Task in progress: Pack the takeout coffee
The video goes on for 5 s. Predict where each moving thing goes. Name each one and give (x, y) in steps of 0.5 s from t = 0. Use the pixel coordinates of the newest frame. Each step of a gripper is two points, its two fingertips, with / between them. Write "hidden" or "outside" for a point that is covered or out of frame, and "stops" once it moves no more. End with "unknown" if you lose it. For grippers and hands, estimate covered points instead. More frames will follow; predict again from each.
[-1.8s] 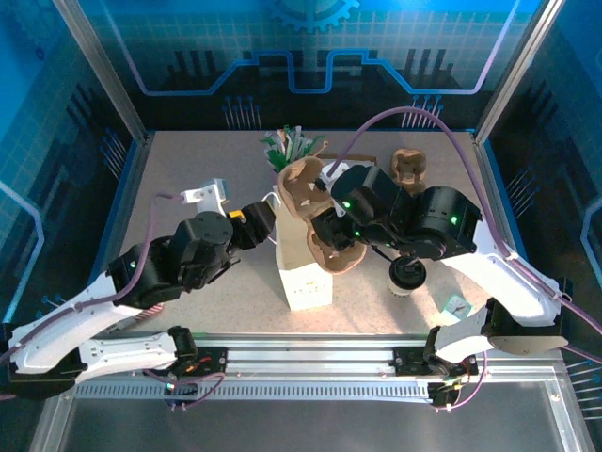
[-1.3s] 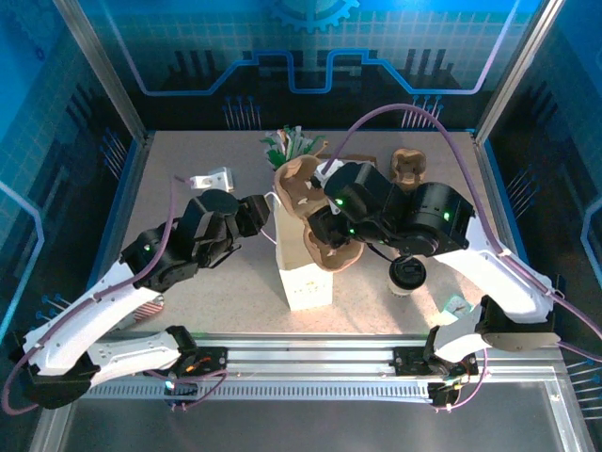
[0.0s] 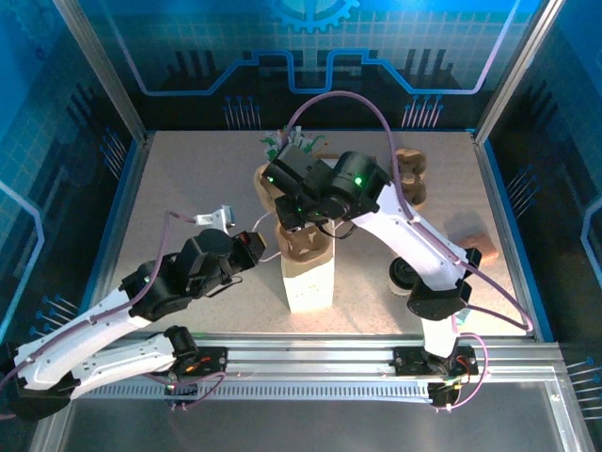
brown cardboard cup carrier: (294, 215) (302, 224) (300, 229) (299, 232) (301, 235) (303, 240) (305, 243) (306, 249) (307, 252) (308, 257) (309, 260)
robot's left gripper: (261, 238)/(262, 238) (253, 237)/(253, 237) (252, 239)/(253, 239) (251, 239)/(251, 239) (250, 239)/(251, 238) (249, 238)/(249, 237) (249, 238)/(249, 237) (250, 238)/(250, 238) (249, 238)/(249, 238) (244, 237)/(245, 237) (244, 237)/(244, 237)
robot's right gripper: (289, 216)/(300, 212) (300, 224)/(312, 221) (298, 231)/(309, 228) (296, 234)/(306, 231) (297, 240)/(308, 237) (299, 242)/(309, 239) (304, 252)/(313, 249) (308, 259)/(317, 256) (307, 268)/(315, 265) (310, 271)/(320, 268) (314, 272)/(323, 270)

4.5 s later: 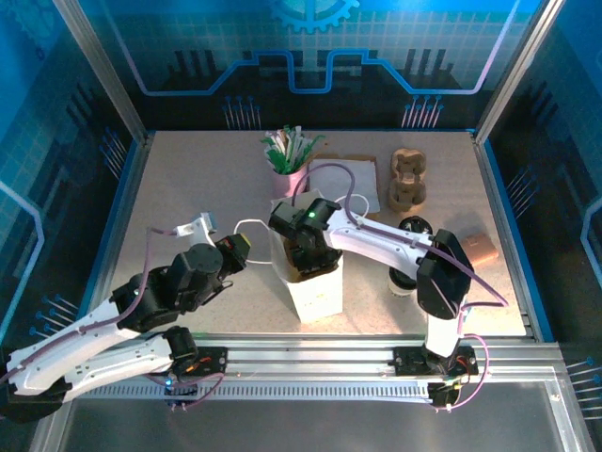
robot's left gripper: (244, 237)/(245, 237) (244, 237)/(244, 237) (246, 239)/(247, 238) (248, 238)/(248, 238) (249, 235)/(250, 235) (245, 237)/(256, 233) (222, 221)/(257, 216) (247, 174)/(283, 186) (292, 191)/(316, 212) (289, 185)/(312, 206) (292, 185)/(309, 203)
robot's right gripper: (310, 271)/(319, 268) (313, 272)/(323, 270) (313, 275)/(324, 272) (304, 264)/(327, 258) (290, 239)/(327, 228) (287, 205)/(328, 193) (329, 237)/(370, 222) (341, 252)/(381, 238) (354, 252)/(394, 240) (352, 255)/(391, 242) (351, 256)/(389, 242)

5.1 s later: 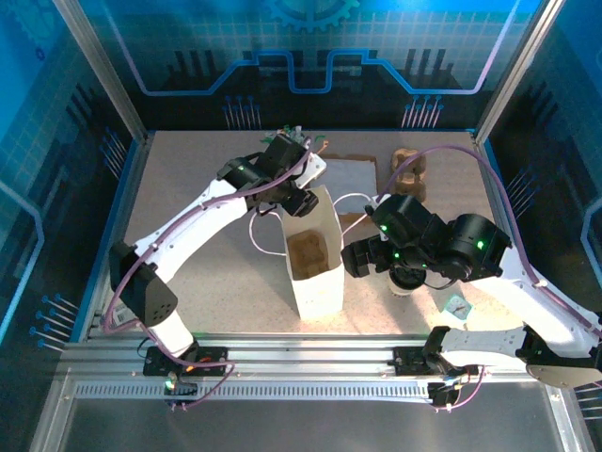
brown cardboard cup carrier: (309, 260) (309, 258) (316, 244) (318, 245) stops
floral paper bag: (314, 252) (312, 250) (315, 236) (316, 238) stops
robot's left gripper: (294, 187)/(309, 202) (300, 188)/(303, 192) (291, 183)/(292, 183) (284, 201)/(293, 204) (268, 191)/(296, 201) (251, 189)/(285, 200) (232, 199)/(269, 209) (229, 200)/(265, 210) stops
robot's right gripper: (351, 256)/(389, 242) (350, 258)/(388, 245) (350, 260)/(388, 246) (348, 258)/(384, 244) (344, 245)/(377, 229) (356, 248)/(382, 233) (357, 251)/(385, 233) (360, 252)/(394, 231) (393, 256)/(433, 249) (389, 276)/(428, 275) (392, 271)/(427, 274)

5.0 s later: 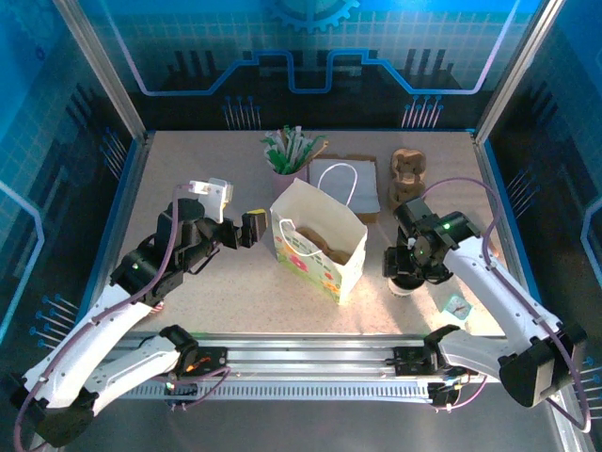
robot's right gripper: (392, 271)/(427, 274) (396, 274)/(428, 278) (396, 273)/(426, 277) (395, 273)/(425, 275) (399, 274)/(426, 275) (399, 274)/(423, 275) (400, 276)/(422, 277) (400, 277)/(421, 277) (400, 277)/(420, 277) (394, 273)/(424, 274) (400, 245)/(440, 248)

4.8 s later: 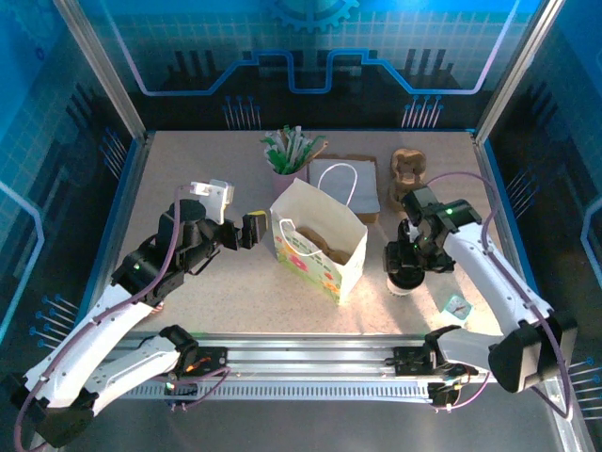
white coffee cup with black lid: (405, 276) (405, 276) (405, 276) (405, 276) (405, 276) (405, 276) (405, 276) (406, 277) (408, 276) (411, 268) (407, 257)
robot's right gripper: (393, 268)/(430, 269) (415, 234)/(455, 244) (401, 260)/(439, 267) (397, 279)/(433, 283) (395, 272)/(429, 274) (393, 268)/(425, 268) (393, 272)/(425, 272) (395, 273)/(421, 274) (399, 274)/(424, 275) (403, 265)/(427, 265) (403, 256)/(429, 255)

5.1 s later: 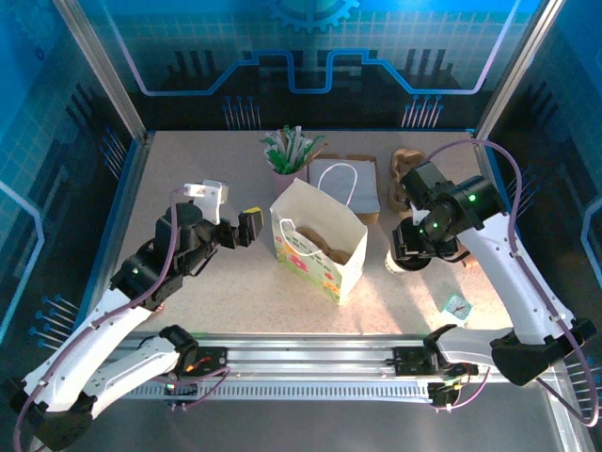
white coffee cup with black lid: (406, 254) (398, 236) (396, 224) (390, 214) (370, 218) (352, 223) (343, 229) (340, 236) (337, 242) (335, 244) (334, 247)
robot's left gripper: (220, 201)/(256, 210) (220, 201)/(256, 210) (220, 201)/(256, 210) (220, 201)/(256, 210) (220, 202)/(257, 210) (220, 202)/(257, 210) (220, 202)/(257, 210) (220, 202)/(257, 210) (220, 202)/(257, 210) (221, 202)/(257, 210) (240, 213)/(268, 214)
robot's right gripper: (401, 253)/(426, 252) (393, 235)/(419, 233) (393, 225)/(418, 223) (399, 217)/(424, 215) (375, 224)/(399, 219) (351, 227)/(376, 220) (336, 235)/(359, 226) (332, 241)/(355, 231) (329, 244)/(351, 233) (326, 249)/(347, 237) (325, 250)/(346, 238)

